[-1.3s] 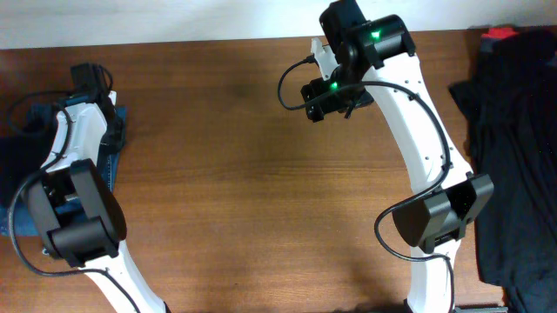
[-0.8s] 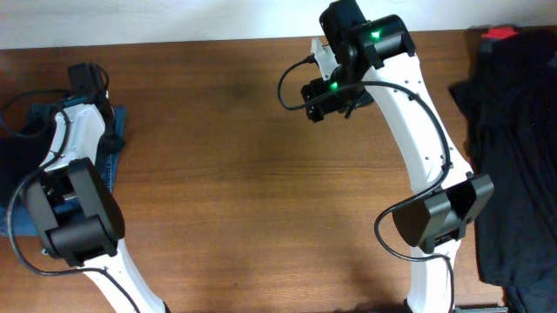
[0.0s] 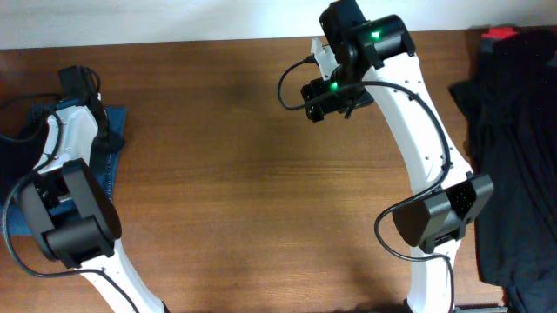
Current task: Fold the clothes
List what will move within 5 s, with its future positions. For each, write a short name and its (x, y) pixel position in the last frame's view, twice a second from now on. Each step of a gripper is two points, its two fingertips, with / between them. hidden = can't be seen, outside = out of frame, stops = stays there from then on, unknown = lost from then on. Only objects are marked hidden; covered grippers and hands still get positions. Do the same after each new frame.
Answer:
small black garment: (52, 157) (42, 161) (37, 163) stops
robot's left gripper: (73, 138)/(74, 138) (29, 139)/(30, 139) (10, 147)/(50, 135) (16, 123)/(26, 119) (12, 137)/(12, 137) (35, 162)/(44, 161) (20, 115)/(70, 103) (103, 93)/(147, 87) (117, 113)/(170, 117) (108, 164)/(168, 170) (109, 166)/(169, 172)
robot's right gripper: (309, 115)/(340, 105) (309, 115)/(340, 105) (309, 115)/(340, 105) (309, 115)/(340, 105) (309, 116)/(341, 106) (309, 117)/(341, 107) (310, 109)/(350, 98) (361, 84)/(403, 82) (404, 85)/(459, 87) (410, 136)/(469, 135) (412, 216)/(466, 215)

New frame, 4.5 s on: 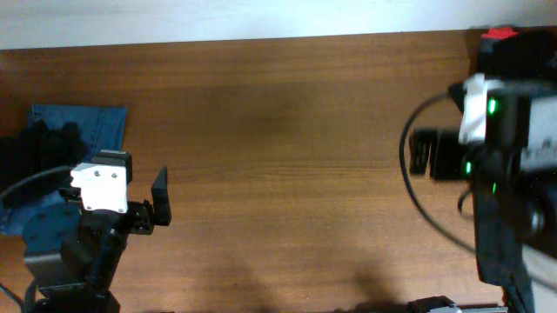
robot's left gripper: (108, 165)/(168, 171) (109, 166)/(169, 172) (112, 172)/(171, 178) (112, 173)/(171, 178) (112, 173)/(171, 178) (112, 173)/(171, 178) (112, 173)/(171, 178) (129, 185)/(183, 192) (135, 192)/(187, 196) (135, 201)/(184, 200) (135, 201)/(184, 200)
robot's right gripper: (410, 142)/(468, 141) (412, 216)/(466, 215) (410, 198)/(463, 197) (404, 189)/(453, 190) (394, 187)/(438, 186) stops

